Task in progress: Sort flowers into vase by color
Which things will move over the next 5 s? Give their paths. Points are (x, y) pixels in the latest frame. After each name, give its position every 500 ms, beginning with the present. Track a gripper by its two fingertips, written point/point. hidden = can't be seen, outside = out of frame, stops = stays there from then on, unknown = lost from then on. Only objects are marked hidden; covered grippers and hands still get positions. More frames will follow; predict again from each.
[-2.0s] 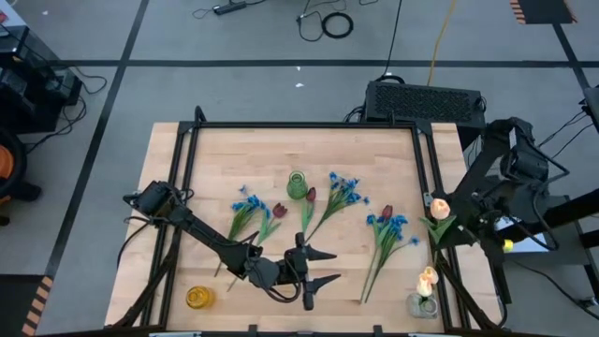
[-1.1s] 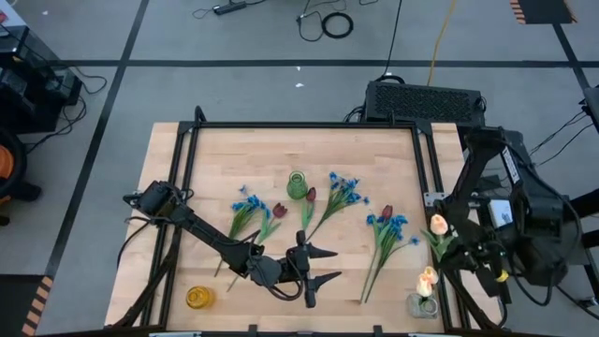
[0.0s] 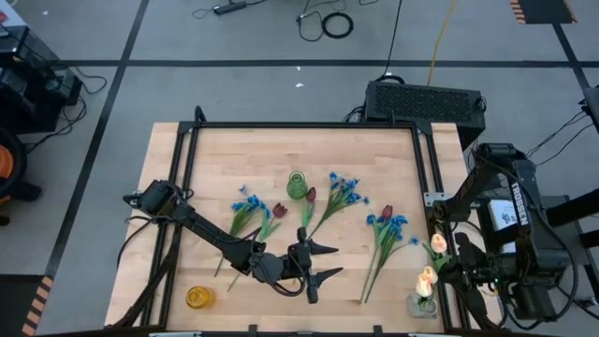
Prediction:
peach tulip with green leaves: (438, 252) (405, 238) (402, 240) (402, 241) (402, 241) (402, 241) (403, 242) (404, 243) (405, 250) (406, 261) (404, 263)
robot's left gripper: (339, 250)/(343, 269) (339, 250)/(343, 268) (346, 238)/(351, 254) (378, 233)/(382, 249) (385, 216)/(388, 231) (391, 216)/(393, 232) (392, 216)/(395, 233) (393, 217)/(395, 230) (394, 227)/(394, 233) (397, 248)/(397, 256) (398, 246)/(395, 268)
robot's right gripper: (432, 277)/(432, 276) (432, 282)/(431, 272) (432, 281)/(431, 270) (432, 276)/(431, 268) (432, 275)/(431, 268) (437, 273)/(435, 265) (440, 261)/(438, 252) (443, 244)/(442, 234) (442, 238)/(441, 228) (429, 242)/(428, 233) (429, 244)/(428, 236)

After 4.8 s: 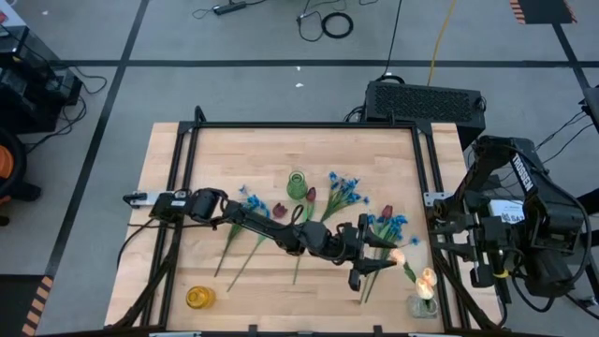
peach tulip with green leaves: (404, 264) (403, 262) (403, 262) (403, 262) (403, 261) (403, 261) (403, 259) (407, 261) (409, 266) (412, 274) (418, 276)
peach tulip: (430, 279) (430, 279) (430, 279) (430, 279) (430, 280) (428, 280) (428, 280) (428, 280) (429, 281) (432, 287) (433, 292)
robot's left gripper: (397, 247)/(396, 264) (396, 242)/(393, 269) (370, 259)/(371, 289) (361, 275)/(361, 306) (361, 275)/(361, 305) (362, 271)/(364, 301) stops
robot's right gripper: (429, 242)/(428, 233) (428, 250)/(427, 242) (419, 246)/(419, 238) (417, 262)/(416, 251) (416, 274)/(413, 261) (412, 275)/(409, 261) (408, 272)/(407, 264) (415, 274)/(415, 274) (412, 273)/(412, 273) (420, 285)/(420, 285) (422, 291)/(419, 280)

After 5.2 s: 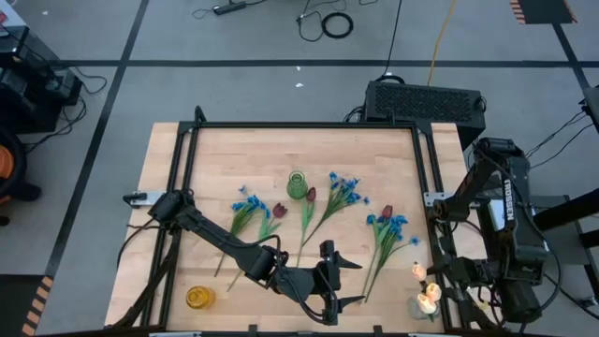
robot's left gripper: (362, 267)/(364, 296) (362, 268)/(364, 297) (362, 268)/(364, 297) (362, 268)/(364, 297) (358, 260)/(361, 289) (351, 227)/(356, 253) (300, 214)/(309, 239) (267, 204)/(278, 224) (264, 197)/(275, 216) (259, 202)/(269, 220) (269, 224)/(277, 239)
robot's right gripper: (423, 291)/(419, 277) (433, 284)/(427, 267) (433, 283)/(429, 266) (428, 255)/(427, 240) (422, 202)/(422, 188) (399, 184)/(407, 170) (341, 198)/(349, 185) (309, 222)/(310, 208) (293, 222)/(295, 209) (310, 209)/(311, 196) (326, 199)/(327, 187)

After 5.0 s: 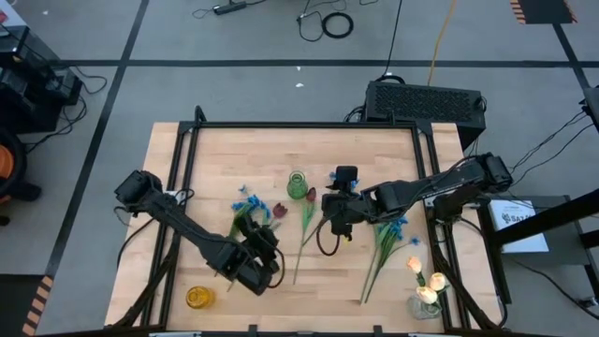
dark red tulip: (266, 229) (266, 229) (266, 229) (266, 229) (266, 229) (266, 229) (266, 229) (267, 229) (271, 232) (276, 234) (279, 236)
robot's left gripper: (269, 224)/(277, 239) (261, 233)/(271, 245) (262, 232)/(272, 244) (257, 226)/(269, 239) (249, 234)/(263, 249) (248, 238)/(260, 253) (252, 241)/(260, 250) (255, 244)/(257, 248) (255, 245)/(256, 245) (257, 244)/(258, 244) (260, 244)/(261, 245)

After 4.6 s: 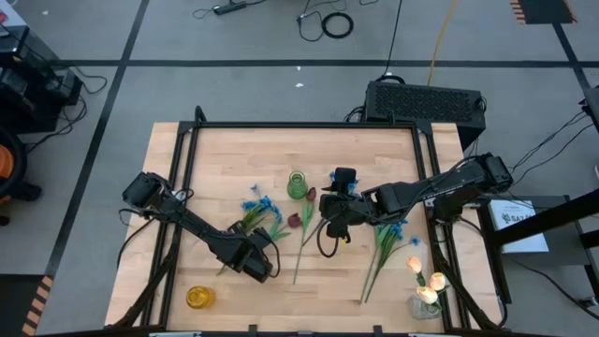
dark red tulip: (277, 235) (280, 236) (282, 237) (277, 240) (266, 243) (255, 246) (241, 250) (227, 255) (214, 259) (212, 256) (226, 234)
robot's left gripper: (257, 244)/(257, 244) (262, 244)/(262, 244) (266, 246)/(266, 247) (257, 248)/(257, 249) (245, 254)/(246, 255) (238, 260)/(238, 261) (228, 266)/(228, 267) (224, 263)/(224, 263) (215, 273)/(215, 274) (215, 266)/(215, 267) (228, 251)/(229, 251)
robot's right gripper: (320, 202)/(322, 189) (320, 202)/(322, 189) (320, 202)/(323, 189) (319, 199)/(322, 186) (315, 195)/(318, 183) (306, 196)/(311, 183) (305, 206)/(308, 193) (300, 206)/(303, 192) (301, 208)/(304, 194) (301, 208)/(303, 194) (283, 240)/(281, 225)

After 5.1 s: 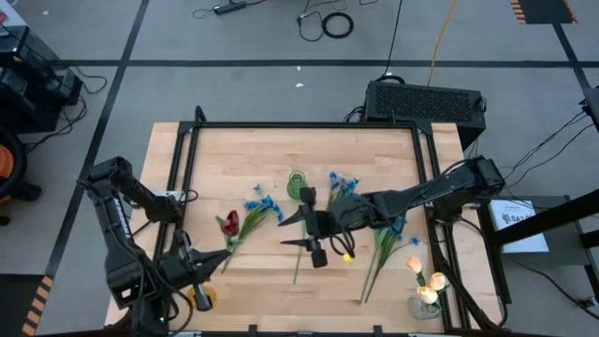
dark red tulip: (229, 230) (250, 235) (265, 242) (266, 250) (273, 249) (268, 256) (244, 271) (221, 285) (236, 272) (249, 246) (239, 262)
robot's left gripper: (231, 250)/(231, 250) (247, 242)/(247, 242) (257, 258)/(257, 259) (257, 259)/(257, 260) (259, 261)/(259, 261) (271, 267)/(271, 268) (270, 268)/(270, 269) (223, 301)/(223, 302) (224, 283)/(224, 283) (239, 260)/(239, 260) (220, 268)/(220, 268)
robot's right gripper: (280, 242)/(277, 226) (269, 244)/(267, 228) (272, 252)/(268, 237) (272, 255)/(268, 239) (272, 257)/(268, 241) (275, 263)/(269, 247) (276, 267)/(270, 251) (285, 265)/(279, 249) (285, 264)/(279, 249) (289, 264)/(283, 249) (292, 264)/(286, 249)

